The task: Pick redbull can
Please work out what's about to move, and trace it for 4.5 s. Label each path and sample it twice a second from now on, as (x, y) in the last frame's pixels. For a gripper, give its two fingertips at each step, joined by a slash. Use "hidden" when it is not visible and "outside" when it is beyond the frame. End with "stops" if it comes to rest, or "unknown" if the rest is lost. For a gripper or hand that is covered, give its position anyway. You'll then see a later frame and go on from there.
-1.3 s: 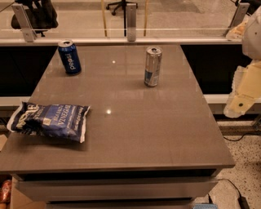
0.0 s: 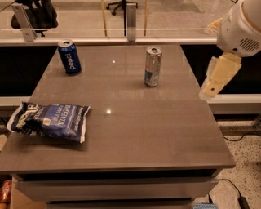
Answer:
silver Red Bull can: (153, 67) (153, 67) (153, 67) (153, 67) (153, 67) (153, 67) (153, 67) (150, 65) (150, 59) (151, 50)
robot gripper: (204, 97)/(206, 30) (190, 92)/(194, 32) (177, 89)/(183, 36) (170, 89)/(176, 41) (163, 90)/(170, 46) (156, 88)/(162, 51) (148, 80)/(154, 58) (146, 75)/(151, 61) (146, 68)/(150, 56) (147, 59)/(151, 46)

